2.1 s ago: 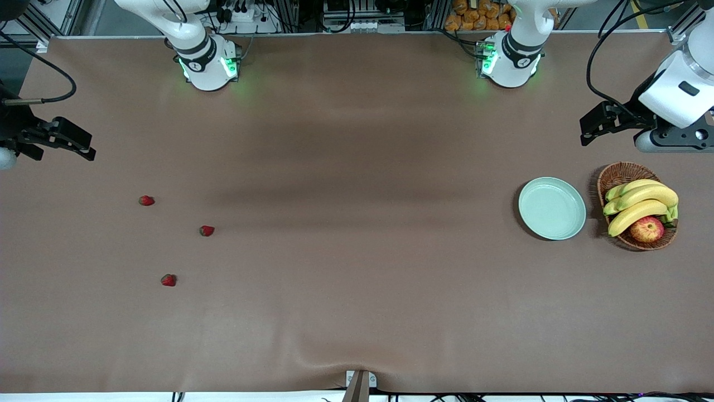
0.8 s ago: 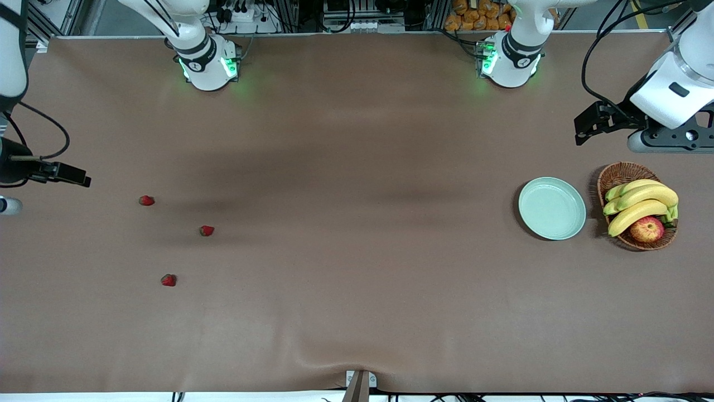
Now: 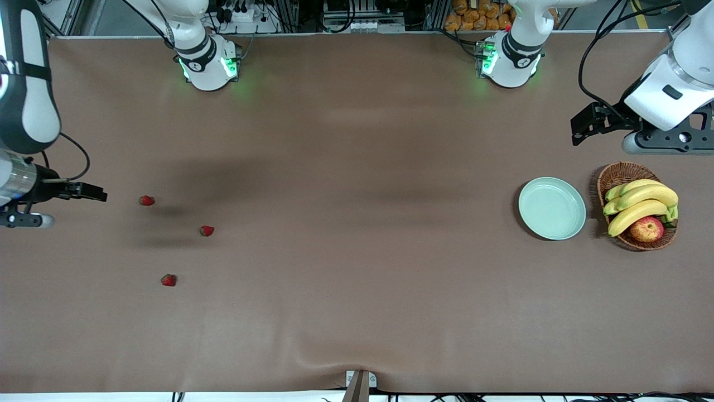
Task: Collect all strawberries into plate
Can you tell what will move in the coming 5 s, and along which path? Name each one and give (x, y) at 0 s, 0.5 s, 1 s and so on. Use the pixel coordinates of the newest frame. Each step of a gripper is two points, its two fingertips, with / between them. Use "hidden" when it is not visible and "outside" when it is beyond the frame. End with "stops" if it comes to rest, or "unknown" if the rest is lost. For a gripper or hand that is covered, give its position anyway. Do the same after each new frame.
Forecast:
red strawberry: (146, 201) (146, 201) (146, 201) (146, 201) (146, 201) (145, 201) (140, 202) (136, 202) (161, 202) (212, 194) (275, 183)
robot's right gripper: (71, 196)/(104, 198) (95, 196)/(126, 197) (105, 200)/(133, 200) (124, 202)/(150, 202) (136, 201)/(156, 200) (141, 200)/(155, 199) (137, 202)/(147, 201) (120, 203)/(132, 202) (153, 202)/(165, 202) (201, 192)/(213, 195) (266, 178)/(277, 183)

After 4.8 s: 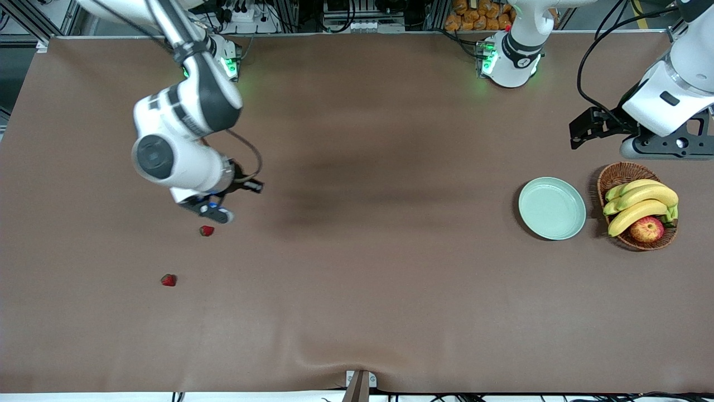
red strawberry: (255, 185) (320, 179) (364, 174) (381, 173) (385, 174) hidden hidden (379, 184) stops
robot's left gripper: (574, 146)/(621, 147) (574, 147)/(621, 148) (571, 150)/(619, 151) (567, 153)/(614, 155) (552, 152)/(598, 155) (538, 154)/(582, 159) (499, 159)/(541, 160) (474, 161)/(514, 162) (431, 161)/(469, 161) (378, 162)/(413, 160) (364, 169)/(395, 165)
robot's right gripper: (247, 181)/(259, 185) (311, 175)/(321, 182) (353, 171)/(362, 178) (371, 168)/(380, 175) (377, 169)/(386, 175) (374, 169)/(390, 180) (359, 183)/(381, 203) (328, 208)/(351, 227) (271, 230)/(298, 246) (211, 239)/(242, 248) (168, 243)/(199, 246)

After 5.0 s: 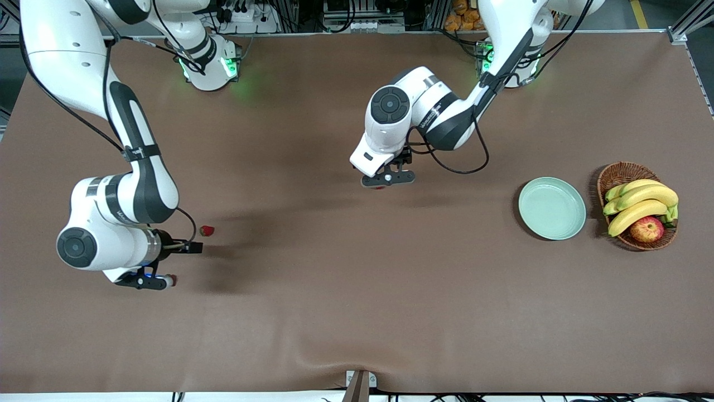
red strawberry: (206, 231) (206, 231) (206, 231) (206, 231) (206, 231) (206, 231) (205, 229) (202, 229) (200, 228) (223, 224) (280, 213)
robot's left gripper: (364, 169)/(395, 165) (365, 174)/(395, 171) (362, 186)/(390, 185) (362, 187)/(390, 187) (363, 190)/(391, 189) (367, 192)/(394, 190) (366, 188)/(391, 186) (372, 188)/(384, 187) (378, 194)/(391, 192) (436, 214)/(449, 207) (520, 239)/(530, 229)
robot's right gripper: (168, 243)/(199, 246) (180, 237)/(209, 237) (189, 230)/(213, 231) (193, 233)/(211, 233) (198, 233)/(207, 233) (198, 233)/(207, 233) (196, 231)/(205, 231) (193, 232)/(202, 232) (190, 231)/(199, 231) (211, 228)/(220, 229) (270, 213)/(279, 216)

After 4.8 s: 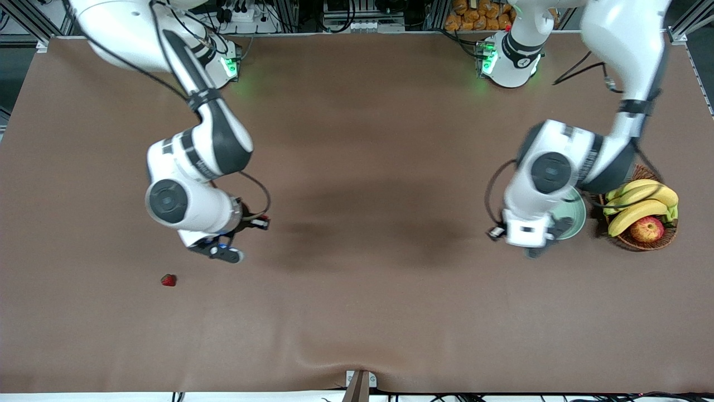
red strawberry: (263, 220) (317, 198) (370, 185) (389, 174) (388, 176) (387, 179) hidden (383, 180) (383, 180) (383, 180) hidden
robot's left gripper: (498, 235)/(509, 226) (553, 236)/(564, 227) (568, 216)/(581, 211) (549, 205)/(562, 202) (546, 211)/(558, 209) (545, 218)/(566, 214) (550, 221)/(584, 217) (530, 210)/(568, 208) (457, 189)/(494, 189) (389, 176)/(422, 179) (360, 189)/(390, 189)
robot's right gripper: (253, 220)/(262, 222) (306, 195)/(315, 199) (357, 183)/(365, 188) (375, 173)/(382, 177) (376, 177)/(383, 181) (374, 177)/(385, 183) (366, 171)/(390, 187) (345, 183)/(370, 201) (300, 193)/(329, 211) (252, 214)/(283, 229) (192, 237)/(226, 247)

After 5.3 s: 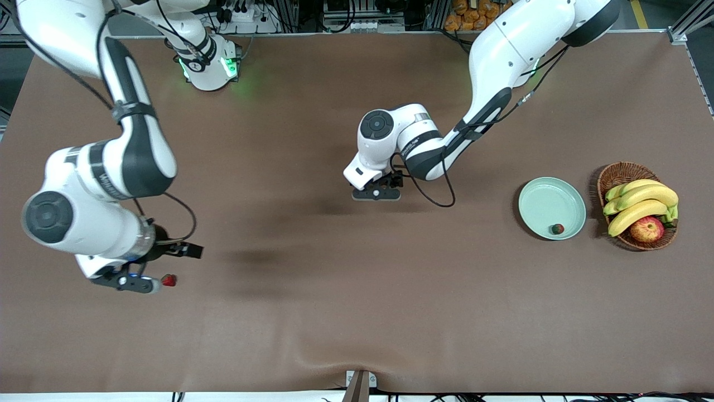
red strawberry: (168, 280) (168, 280) (168, 280) (168, 280) (168, 280) (168, 280) (168, 280) (168, 280) (168, 279) (175, 271) (190, 263)
robot's left gripper: (361, 188)/(390, 188) (368, 183)/(396, 184) (375, 184)/(391, 185) (377, 185)/(387, 185) (379, 190)/(390, 190) (388, 197)/(400, 194) (457, 230)/(468, 223) (524, 239)/(532, 229) (541, 222)/(549, 213) (541, 211)/(549, 203) (547, 213)/(555, 205)
robot's right gripper: (163, 248)/(198, 254) (146, 262)/(179, 265) (143, 277)/(175, 277) (146, 281)/(176, 279) (148, 283)/(174, 281) (155, 283)/(176, 281) (162, 281)/(175, 280) (163, 282)/(173, 281) (164, 282)/(174, 280) (168, 273)/(178, 272) (183, 263)/(195, 264)

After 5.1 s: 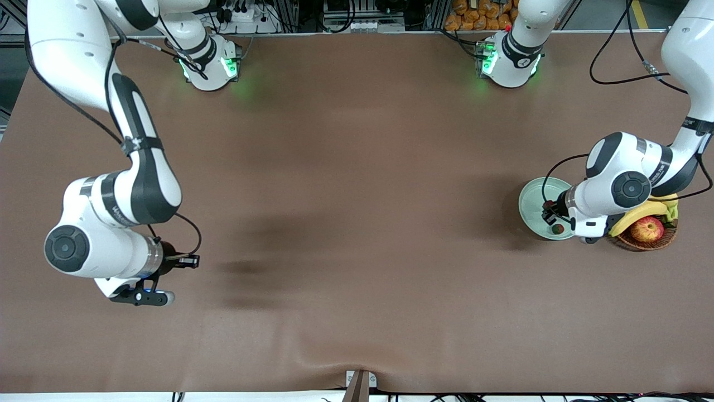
red strawberry: (192, 262) (237, 245) (295, 224) (338, 205) (358, 198) (374, 194) (373, 195) hidden hidden hidden (368, 198)
robot's left gripper: (547, 213)/(555, 205) (543, 216)/(555, 205) (540, 226)/(563, 207) (540, 229)/(569, 213) (485, 215)/(518, 204) (455, 204)/(490, 198) (456, 196)/(492, 196) (464, 197)/(500, 200) (462, 197)/(498, 200) (446, 207)/(480, 211) (388, 195)/(419, 198)
robot's right gripper: (185, 261)/(197, 262) (231, 239)/(242, 242) (282, 216)/(292, 220) (323, 198)/(333, 203) (346, 194)/(355, 199) (361, 191)/(370, 196) (363, 192)/(371, 197) (360, 193)/(373, 201) (350, 190)/(374, 205) (323, 200)/(349, 218) (267, 214)/(297, 231)

